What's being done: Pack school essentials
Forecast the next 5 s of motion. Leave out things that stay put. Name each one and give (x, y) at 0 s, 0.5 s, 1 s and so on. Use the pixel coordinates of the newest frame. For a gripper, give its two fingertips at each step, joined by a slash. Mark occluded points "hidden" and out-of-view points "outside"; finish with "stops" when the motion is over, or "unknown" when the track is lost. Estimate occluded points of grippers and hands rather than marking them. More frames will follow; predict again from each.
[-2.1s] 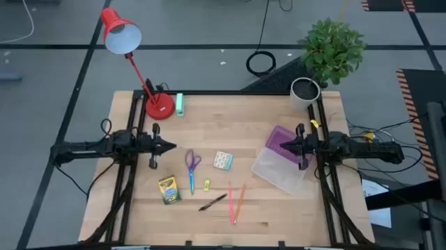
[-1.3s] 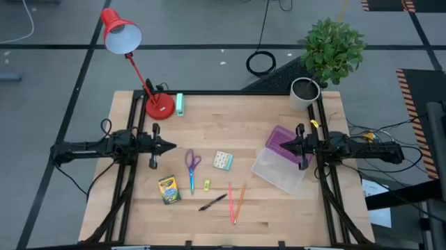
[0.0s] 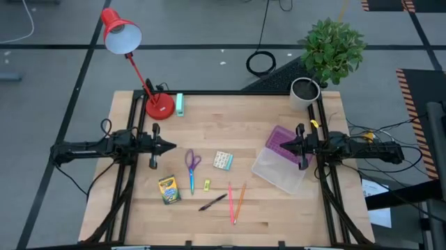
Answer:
robot's left gripper: (177, 146)/(177, 147) (177, 146)/(177, 147) (177, 146)/(177, 147) (177, 146)/(177, 147) (177, 146)/(177, 147) (177, 146)/(177, 147) (177, 146)/(177, 147) (174, 143)/(173, 143) (174, 132)/(174, 133) (191, 139)/(191, 140) (199, 154)/(199, 154)
robot's right gripper: (279, 146)/(279, 146) (279, 146)/(279, 146) (280, 146)/(280, 146) (279, 145)/(279, 145) (285, 136)/(285, 136) (289, 127)/(289, 127) (284, 127)/(284, 127) (278, 129)/(278, 129) (275, 133)/(275, 133) (273, 136)/(273, 136) (269, 143)/(269, 143)

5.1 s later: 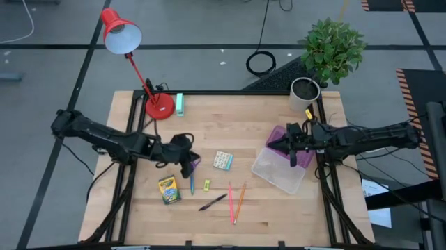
purple and blue scissors: (192, 169) (192, 169) (192, 169) (192, 168) (190, 167) (193, 165) (200, 161) (213, 149) (230, 138) (233, 137) (240, 140)
robot's left gripper: (199, 157)/(200, 158) (190, 161)/(192, 163) (189, 156)/(195, 159) (191, 157)/(197, 160) (194, 156)/(196, 158) (201, 154)/(203, 156) (209, 150)/(211, 153) (222, 139)/(224, 143) (239, 129)/(242, 132) (241, 127)/(244, 131) (247, 131)/(250, 134)
robot's right gripper: (268, 144)/(268, 144) (265, 144)/(265, 144) (266, 146)/(266, 146) (266, 146)/(266, 146) (266, 146)/(266, 146) (266, 146)/(266, 146) (266, 139)/(266, 139) (257, 143)/(257, 143) (246, 153)/(246, 146) (236, 156)/(238, 145) (234, 152)/(236, 143)

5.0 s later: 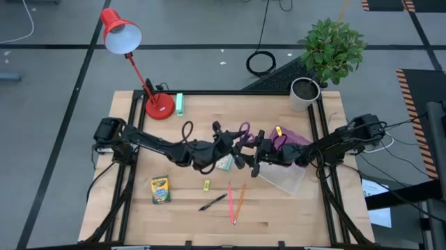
purple and blue scissors: (240, 140) (241, 142) (247, 142) (254, 147) (265, 156) (273, 162) (275, 165) (277, 164) (278, 163) (276, 165) (275, 166)
robot's left gripper: (247, 131)/(250, 134) (248, 132)/(251, 136) (243, 136)/(248, 145) (229, 153)/(231, 165) (220, 172)/(222, 184) (219, 174)/(220, 187) (219, 173)/(221, 185) (220, 169)/(222, 181) stops
robot's right gripper: (234, 152)/(236, 143) (235, 147)/(236, 146) (238, 148)/(238, 146) (249, 152)/(249, 151) (264, 170)/(265, 169) (276, 167)/(277, 166) (281, 171)/(281, 170) (282, 168)/(283, 167) (284, 167)/(285, 166) (283, 168)/(285, 165) (280, 171)/(282, 167)

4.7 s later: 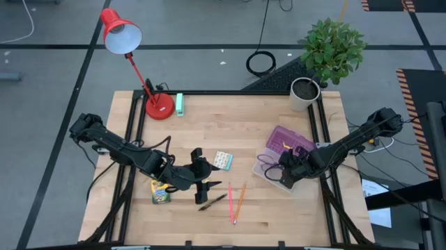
purple and blue scissors: (275, 166) (275, 167) (275, 167) (275, 167) (274, 169) (276, 173) stops
robot's right gripper: (283, 169)/(285, 165) (279, 170)/(281, 165) (279, 172)/(281, 163) (281, 174)/(282, 167) (279, 173)/(280, 170) (283, 174)/(283, 171) (283, 174)/(283, 170) (282, 175)/(283, 169) (282, 175)/(282, 173) (281, 176)/(281, 170) (280, 176)/(280, 169)

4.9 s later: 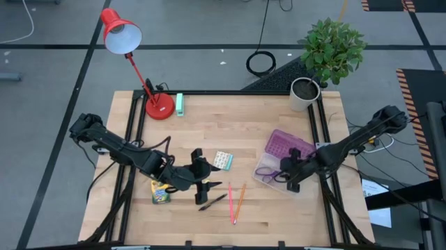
black pen: (213, 203) (213, 203) (213, 203) (213, 203) (213, 203) (213, 203) (213, 202) (212, 201) (212, 201) (215, 187) (216, 176)
robot's left gripper: (220, 170)/(222, 183) (220, 180)/(220, 193) (223, 183)/(223, 195) (218, 190)/(219, 202) (213, 193)/(215, 204) (212, 194)/(215, 204) (212, 198)/(214, 203) (213, 200)/(213, 201) (212, 199)/(213, 201) (213, 192)/(214, 194) (217, 170)/(218, 172)
robot's right gripper: (280, 176)/(280, 170) (279, 176)/(279, 169) (275, 178)/(275, 171) (274, 178)/(274, 171) (274, 178)/(273, 171) (273, 179)/(272, 171) (273, 179)/(272, 171) (273, 179)/(272, 171) (270, 176)/(269, 169) (258, 177)/(258, 169) (241, 182)/(240, 173)

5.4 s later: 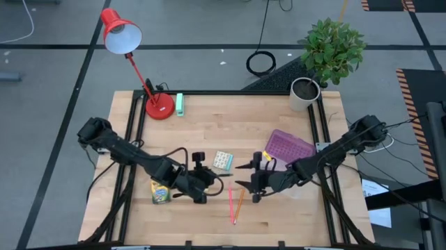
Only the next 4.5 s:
black pen: (215, 176) (215, 176) (215, 176) (215, 176) (215, 176) (215, 176) (217, 176) (226, 178) (249, 179) (270, 172)
robot's right gripper: (235, 181)/(236, 168) (232, 180)/(233, 168) (229, 179)/(229, 168) (225, 178)/(226, 168) (225, 176)/(225, 173) (225, 176)/(225, 174) (226, 175)/(226, 174) (236, 178)/(236, 176) (260, 180)/(260, 178) (279, 173)/(280, 171)

